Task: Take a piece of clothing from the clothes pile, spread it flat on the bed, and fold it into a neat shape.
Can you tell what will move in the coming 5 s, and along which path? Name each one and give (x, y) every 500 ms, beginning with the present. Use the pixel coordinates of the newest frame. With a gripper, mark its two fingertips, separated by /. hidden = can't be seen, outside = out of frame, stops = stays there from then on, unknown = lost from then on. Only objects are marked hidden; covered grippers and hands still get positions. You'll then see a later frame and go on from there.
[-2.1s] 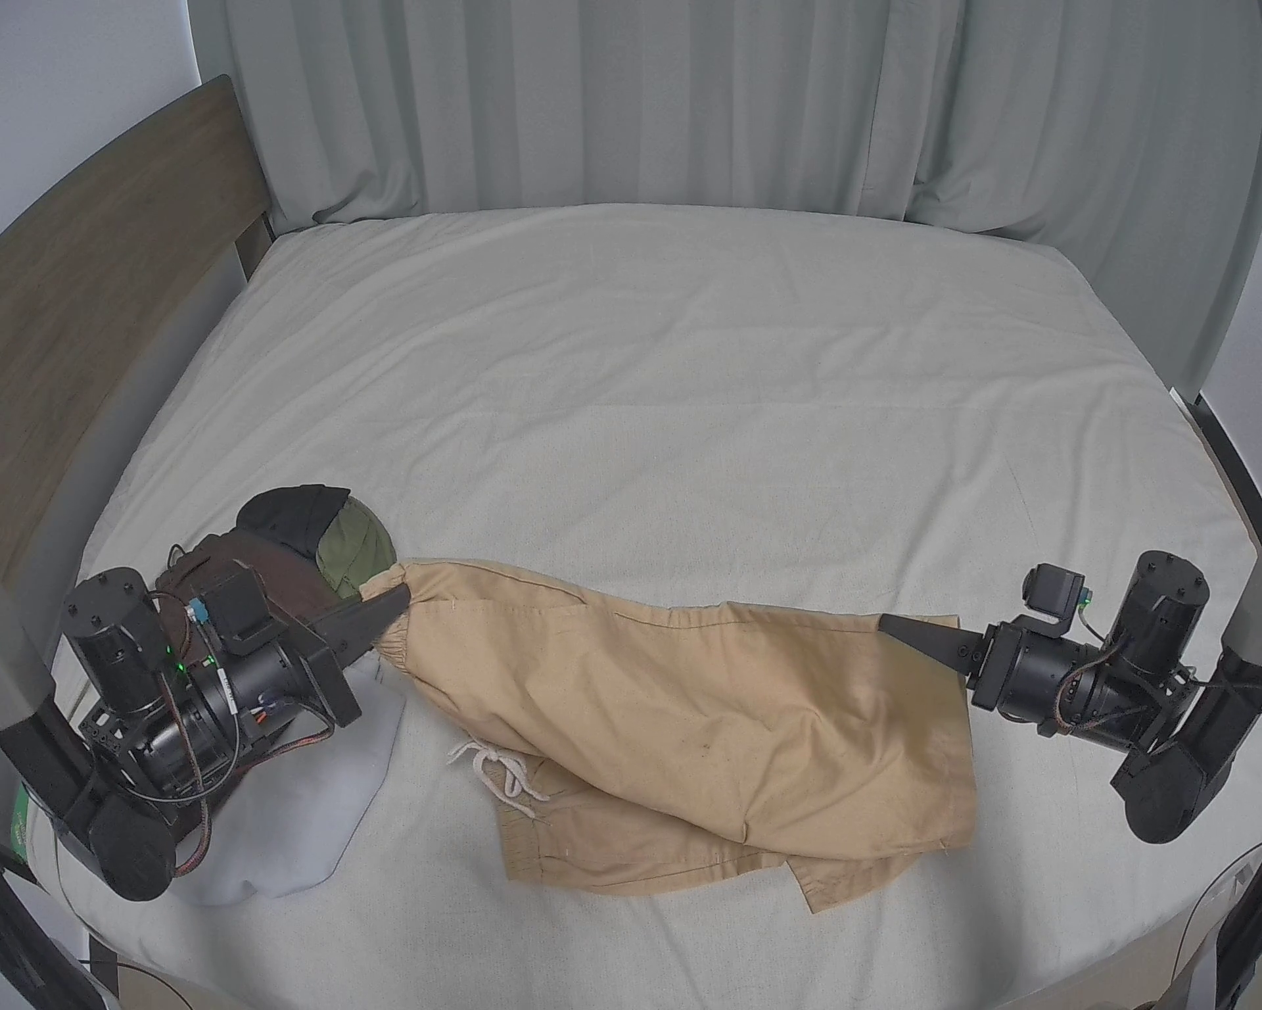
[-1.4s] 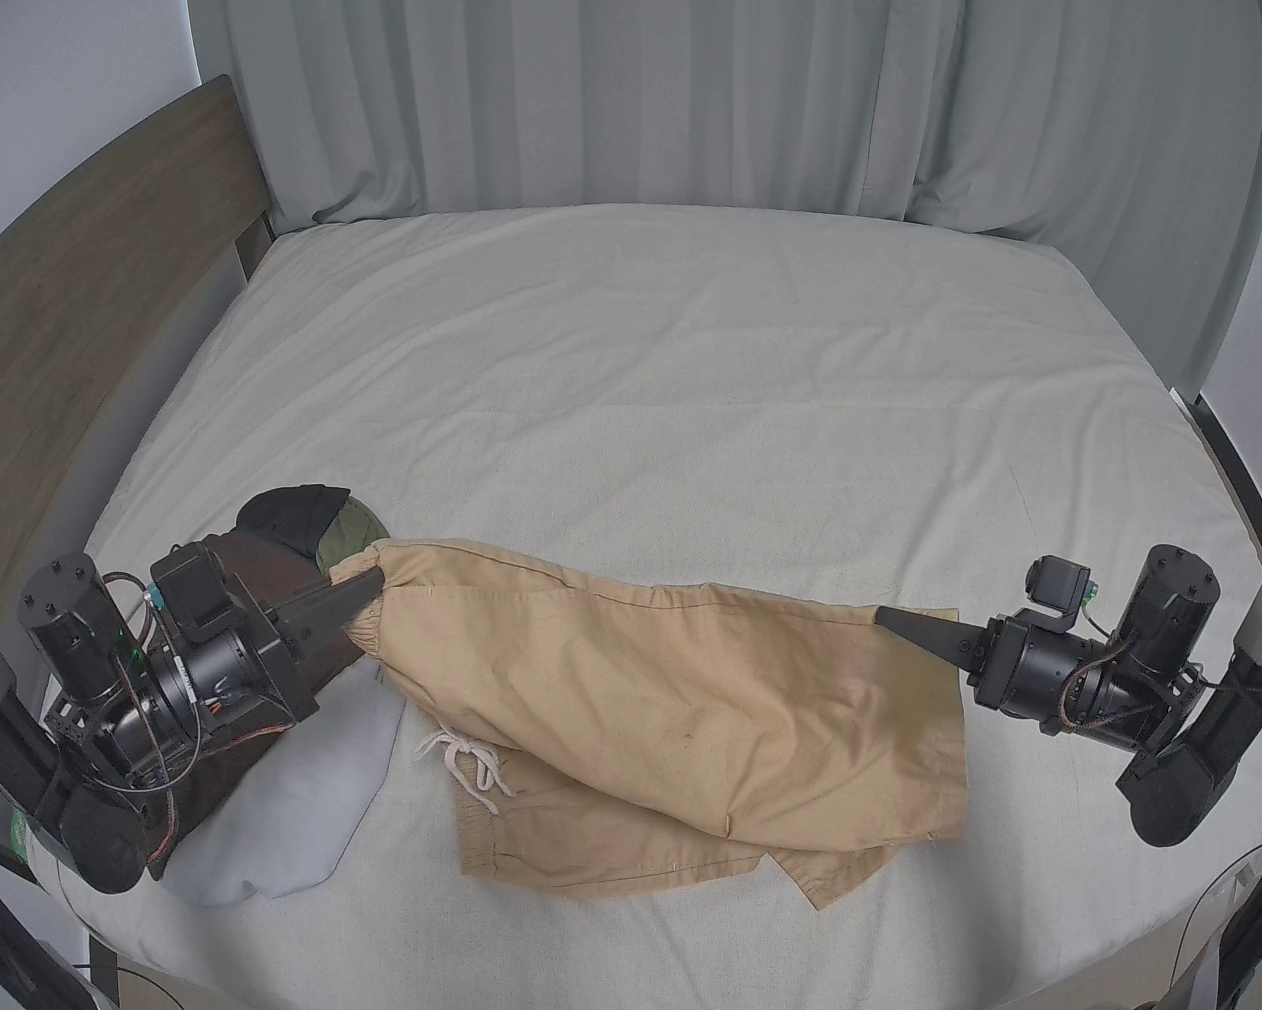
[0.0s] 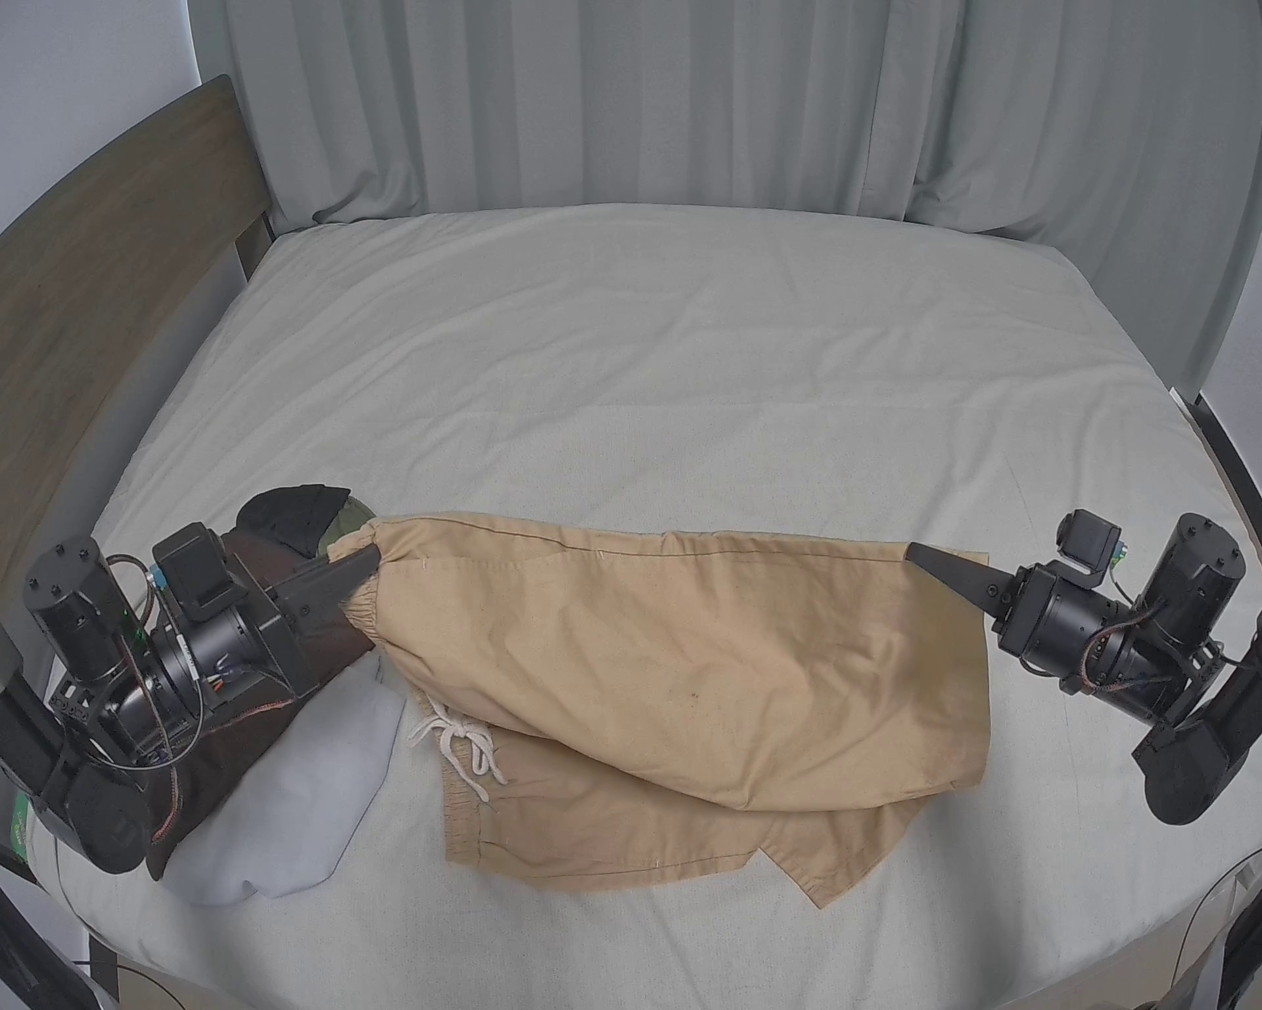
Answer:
tan drawstring shorts: (676, 692) (681, 687) (684, 682) (688, 677) (688, 673) (688, 673) (685, 669) (682, 661) stops
robot's left gripper: (372, 553)/(375, 555) (372, 556)/(376, 558) (375, 562)/(378, 565) (372, 553)/(376, 555) (367, 552)/(370, 554) (366, 555)/(369, 557) (366, 556)/(369, 558) (382, 542)/(386, 543) (403, 538)/(406, 539) (422, 521)/(426, 522) (439, 512)/(442, 512)
robot's right gripper: (913, 547)/(913, 547) (927, 531)/(928, 531) (941, 520)/(942, 520) (959, 510)/(960, 510) (968, 507)/(969, 508) (970, 507)/(971, 507) (958, 491)/(959, 491) (932, 459)/(934, 460) (913, 452)/(915, 452) (901, 442)/(902, 443) (888, 434)/(890, 434)

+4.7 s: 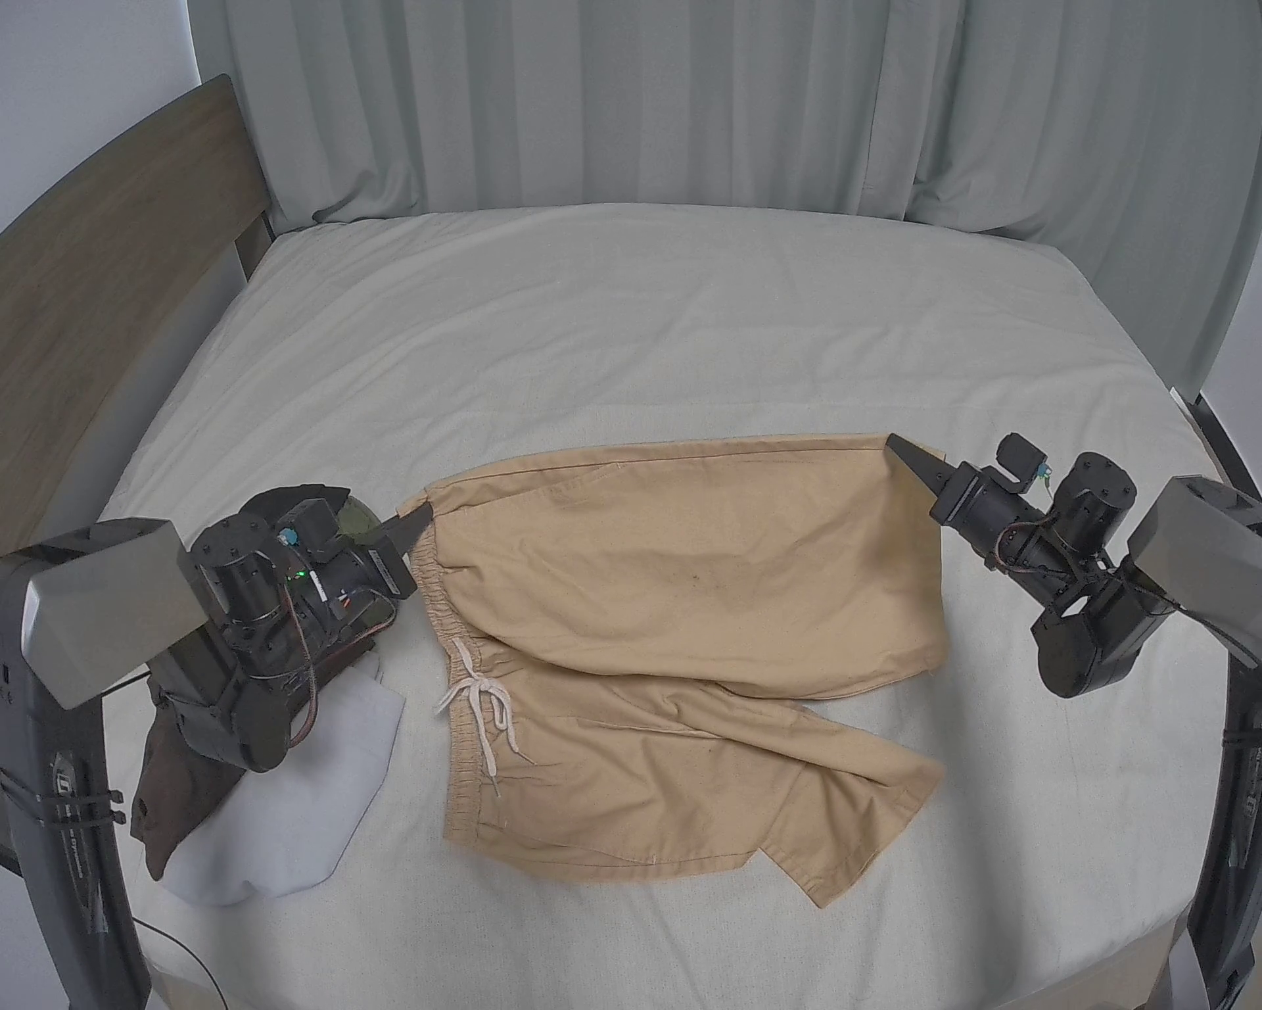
tan drawstring shorts: (680, 653) (680, 653) (680, 653) (678, 655) (678, 676) stops
robot's left gripper: (425, 512)/(429, 511) (443, 511)/(446, 511) (448, 518)/(451, 517) (446, 517)/(457, 515) (425, 533)/(485, 519) (400, 563)/(461, 557) (355, 558)/(405, 591) (334, 568)/(388, 648) (344, 622)/(388, 745) (357, 651)/(401, 769) (364, 666)/(406, 780)
robot's right gripper: (895, 436)/(897, 437) (882, 434)/(884, 435) (876, 435)/(877, 435) (879, 429)/(889, 433) (878, 450)/(912, 464) (896, 510)/(934, 519) (929, 569)/(967, 561) (931, 604)/(967, 587) (926, 650)/(962, 630) (910, 731)/(951, 704) (920, 742)/(962, 727)

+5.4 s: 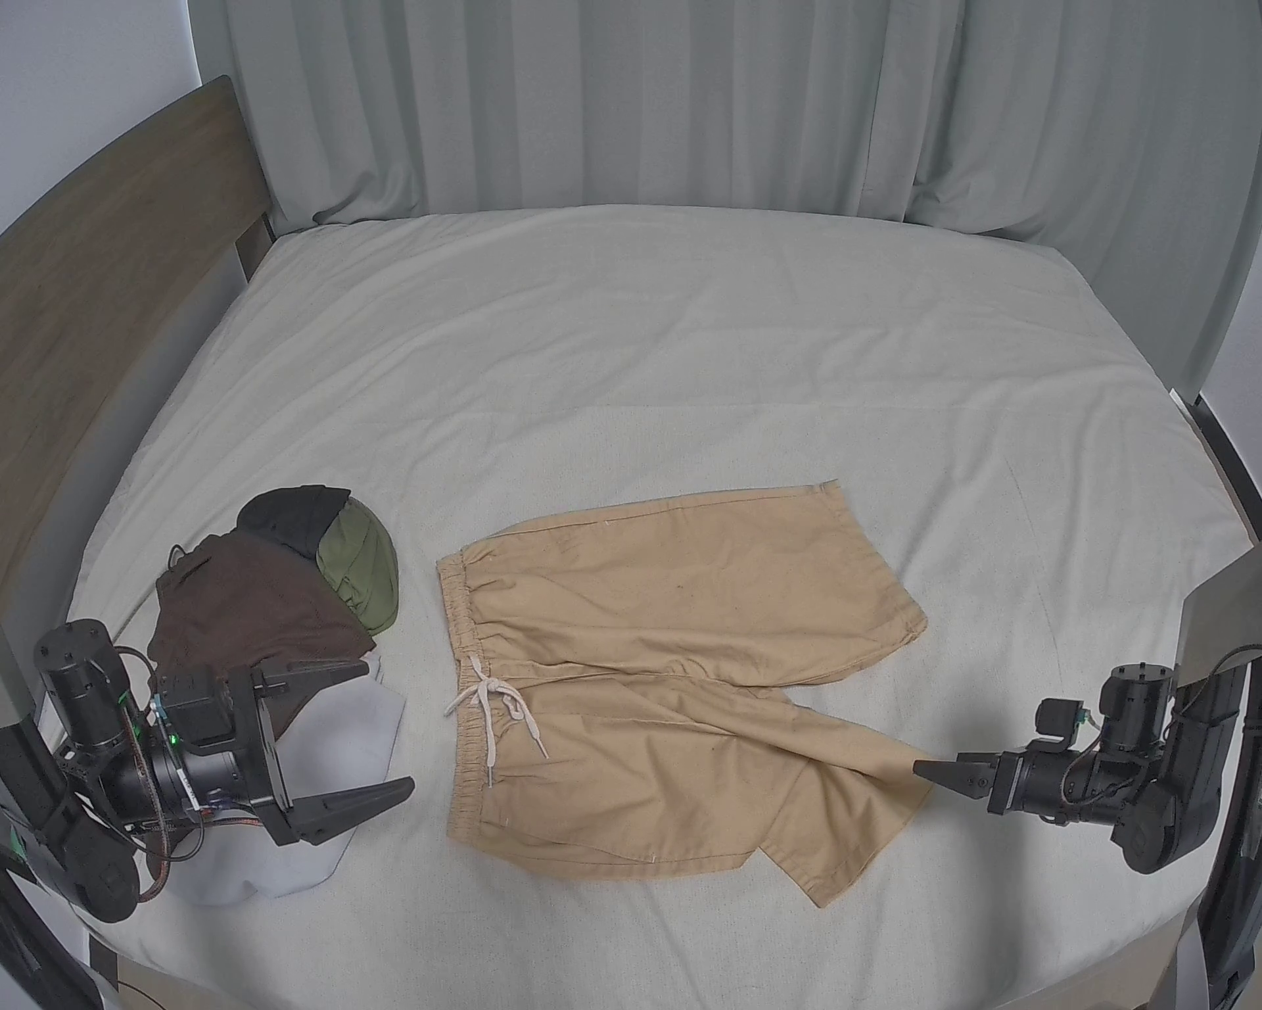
robot's right gripper: (917, 763)/(960, 754) (899, 784)/(942, 779) (869, 782)/(911, 780) (893, 723)/(931, 730) (912, 715)/(923, 718) (921, 681)/(923, 681) (923, 653)/(925, 654) (920, 639)/(923, 639) (916, 642)/(918, 643) (894, 665)/(948, 660) (887, 758)/(940, 741)

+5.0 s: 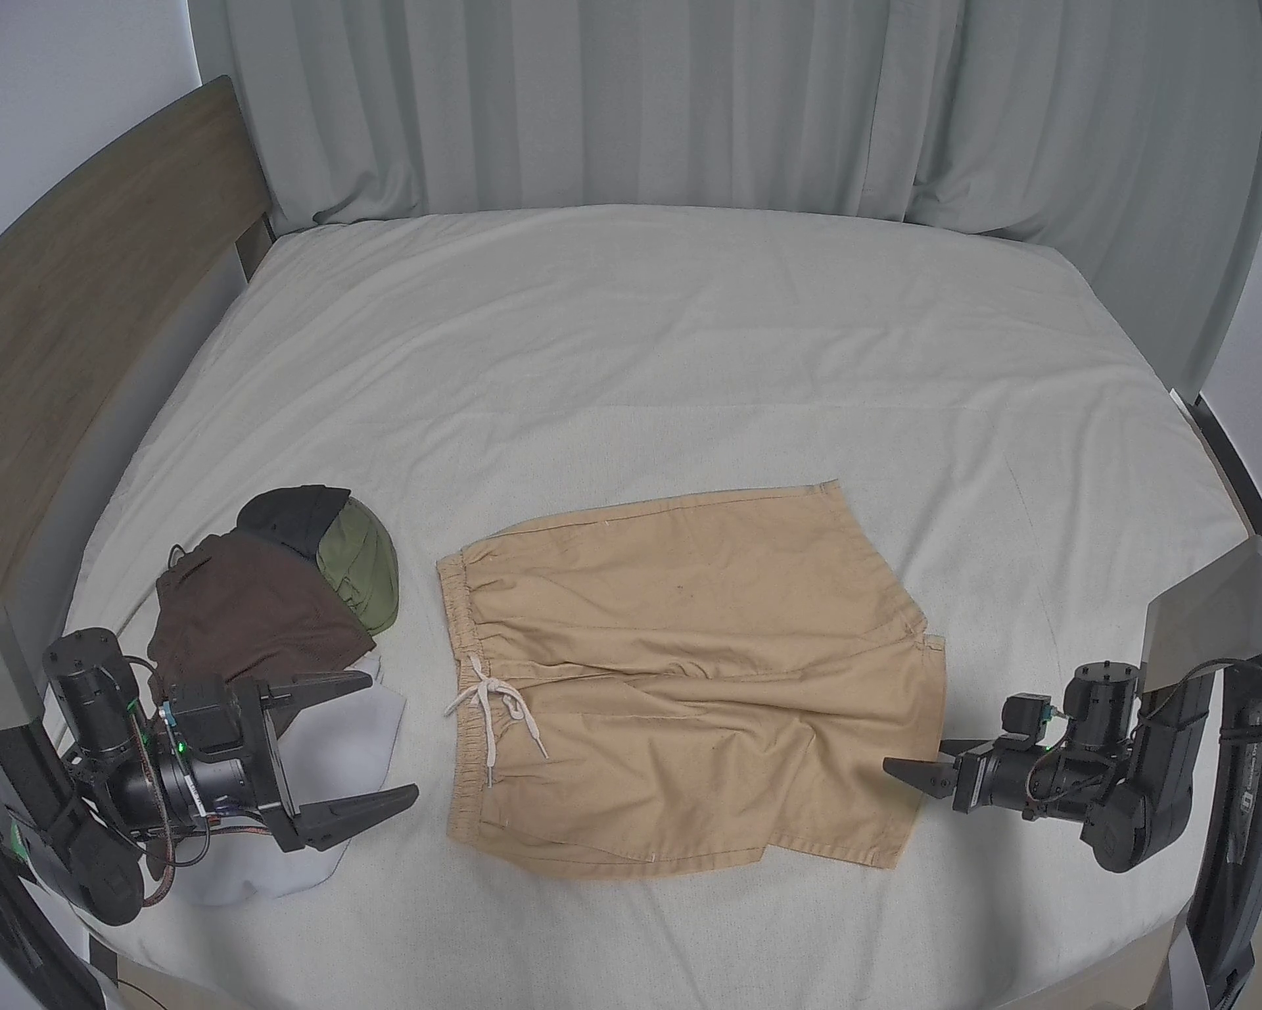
robot's left gripper: (369, 684)/(413, 791) (369, 684)/(412, 791) (369, 683)/(412, 790) (368, 682)/(411, 789) (368, 681)/(413, 784) (366, 683)/(410, 766) (375, 723)/(426, 780) (400, 769)/(456, 789) (418, 800)/(474, 818) (431, 815)/(490, 829) (440, 825)/(499, 837)
robot's right gripper: (887, 758)/(940, 741) (863, 821)/(915, 797) (850, 843)/(898, 820) (878, 837)/(880, 836) (918, 835)/(920, 833) (909, 837)/(930, 827) (894, 842)/(945, 815) stops

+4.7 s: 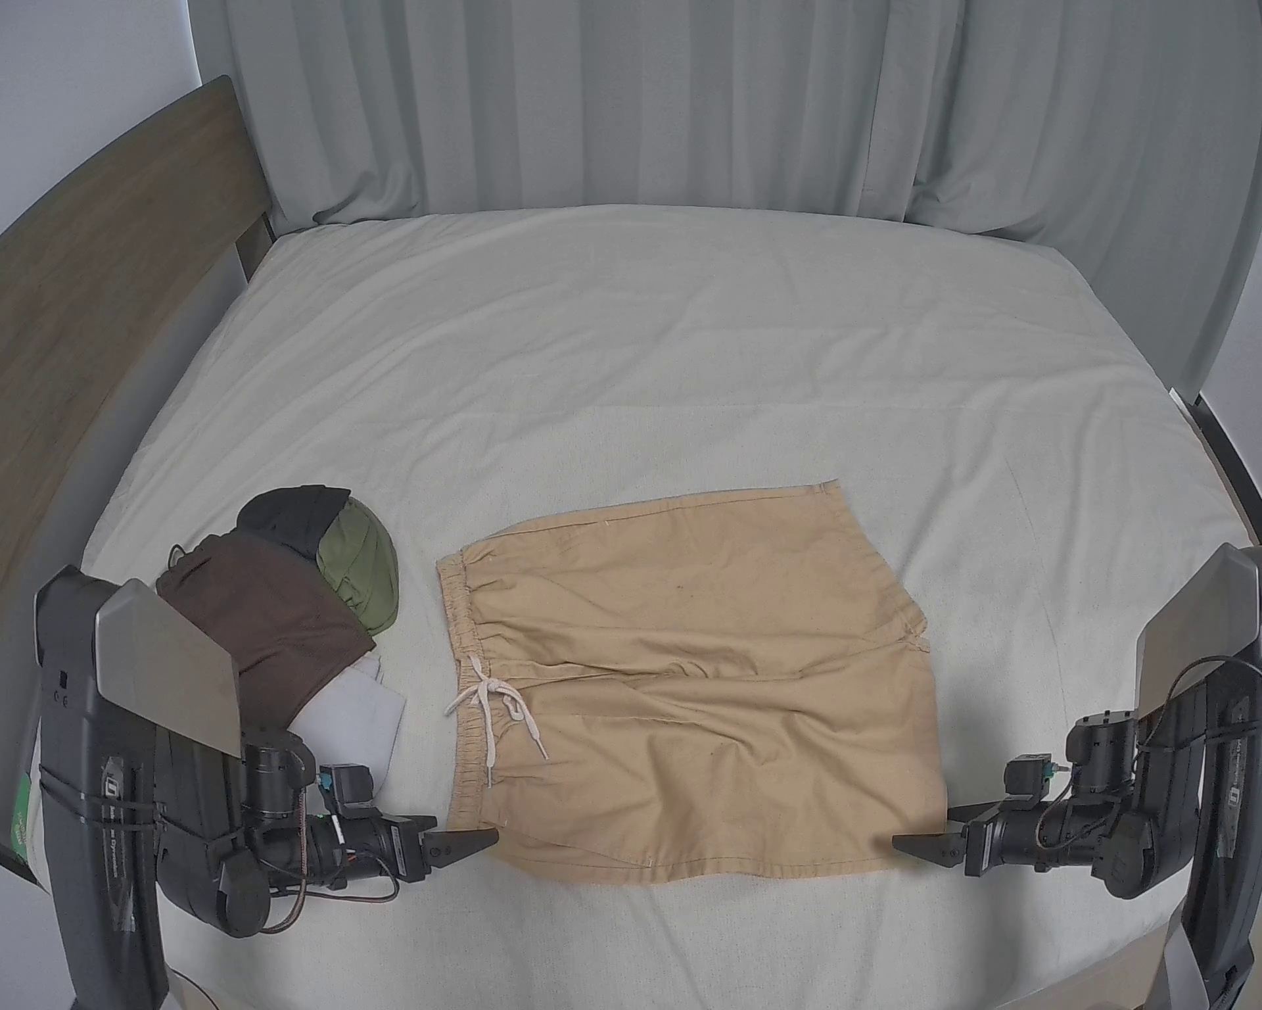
tan drawstring shorts: (694, 688) (694, 688) (694, 688) (694, 688) (694, 688) (694, 688) (694, 698) (694, 710) (693, 717) (692, 715) (692, 705)
robot's left gripper: (436, 824)/(495, 838) (444, 820)/(504, 826) (470, 823)/(496, 826) (477, 823)/(482, 824) (477, 823)/(482, 824) (477, 824)/(482, 824) (468, 854)/(473, 855) (453, 869)/(458, 871) (449, 890)/(454, 892) (456, 861)/(460, 863) (460, 816)/(464, 818)
robot's right gripper: (896, 838)/(947, 811) (895, 838)/(946, 812) (895, 839)/(946, 813) (893, 843)/(944, 816) (888, 858)/(938, 830) (911, 847)/(914, 846) (916, 861)/(919, 860) (921, 870)/(924, 868) (929, 882)/(932, 880) (928, 844)/(930, 842) (929, 817)/(931, 815)

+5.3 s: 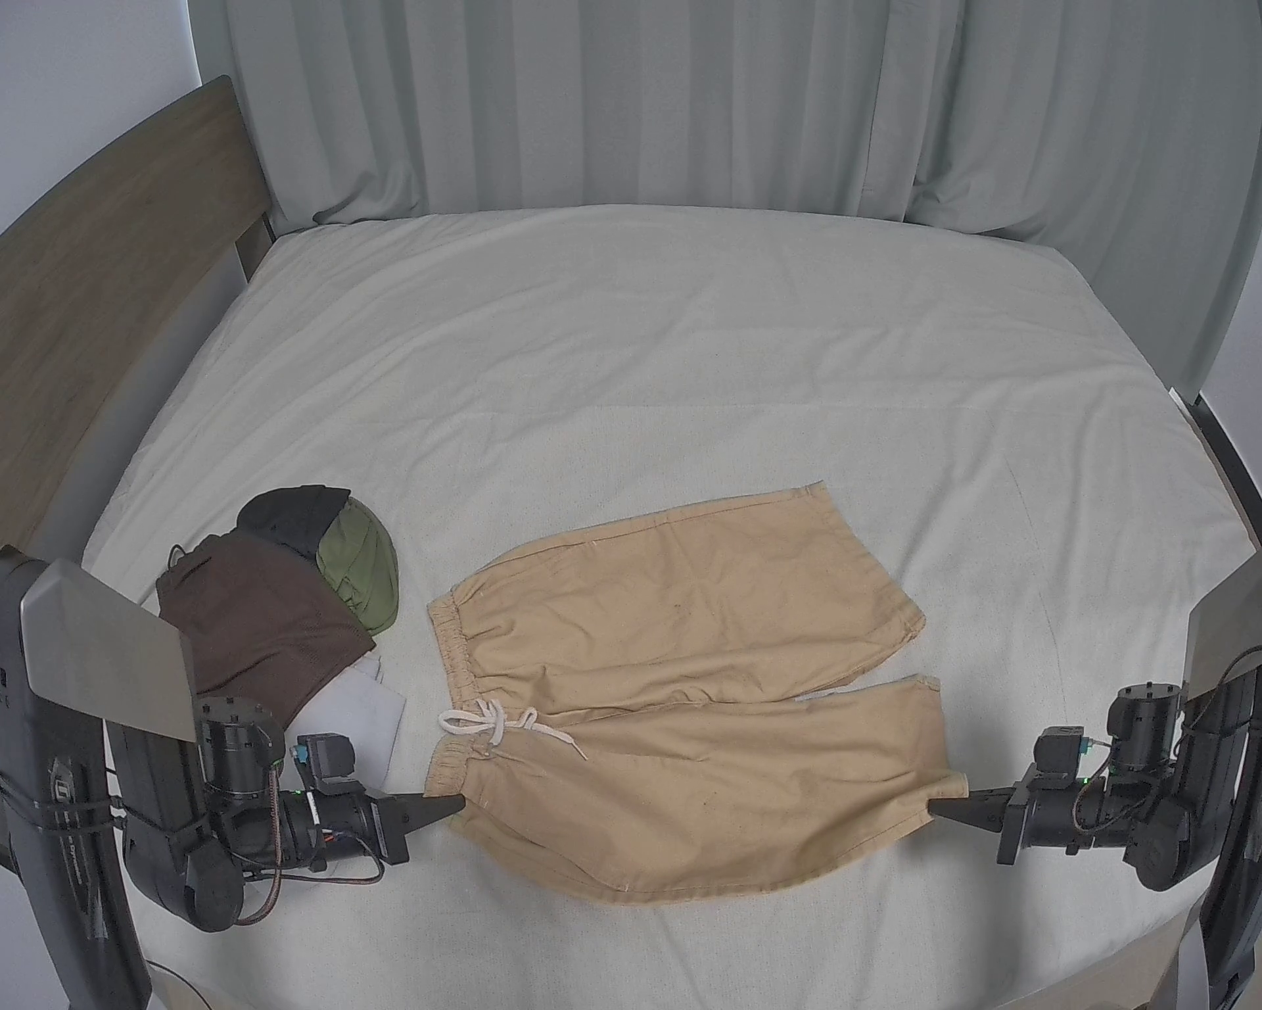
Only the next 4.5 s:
tan drawstring shorts: (692, 698) (690, 690) (688, 681) (688, 671) (688, 665) (689, 648) (693, 632) (695, 623) stops
robot's left gripper: (458, 803)/(462, 804) (456, 785)/(461, 786) (456, 776)/(461, 777) (451, 756)/(456, 756) (447, 739)/(452, 739) (439, 713)/(444, 712) (435, 700)/(440, 700) (433, 689)/(437, 689) (428, 674)/(433, 673) (424, 648)/(428, 646)
robot's right gripper: (932, 803)/(934, 800) (936, 770)/(938, 768) (941, 751)/(943, 749) (946, 735)/(948, 733) (954, 724)/(955, 721) (961, 696)/(962, 694) (963, 649)/(964, 647) (954, 609)/(956, 607) (938, 554)/(940, 553) (929, 510)/(931, 509)

